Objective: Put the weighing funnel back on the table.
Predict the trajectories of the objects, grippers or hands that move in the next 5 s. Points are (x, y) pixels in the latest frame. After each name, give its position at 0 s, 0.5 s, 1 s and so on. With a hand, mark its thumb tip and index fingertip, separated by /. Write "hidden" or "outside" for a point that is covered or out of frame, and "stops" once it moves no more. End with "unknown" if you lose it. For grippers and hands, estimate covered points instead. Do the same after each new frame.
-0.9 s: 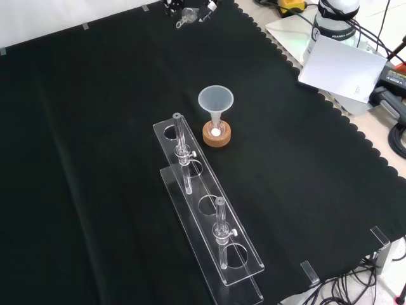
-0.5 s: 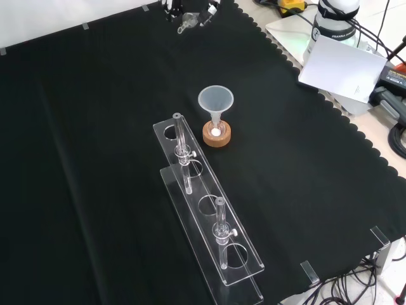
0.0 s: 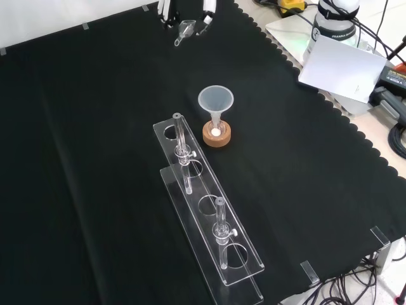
clear glass weighing funnel: (185, 30) (178, 45) (167, 62) (155, 78) (148, 91) (148, 99) (149, 107) (150, 114) (151, 120) (152, 123) (152, 125)
white and black robot hand: (197, 32)/(174, 25) (190, 44)/(169, 38) (179, 61)/(158, 55) (167, 77)/(146, 71) (160, 90)/(140, 85) (160, 97)/(140, 92) (160, 106)/(141, 101) (161, 113)/(142, 108) (161, 119)/(143, 114) (162, 123)/(144, 119) (162, 122)/(138, 121)

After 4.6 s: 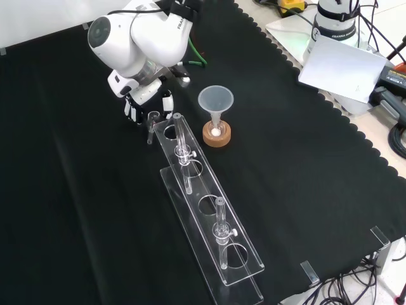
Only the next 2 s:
white and black robot hand: (162, 123)/(145, 120) (162, 122)/(136, 121) (162, 121)/(128, 123) (166, 113)/(125, 115) (173, 98)/(128, 98)

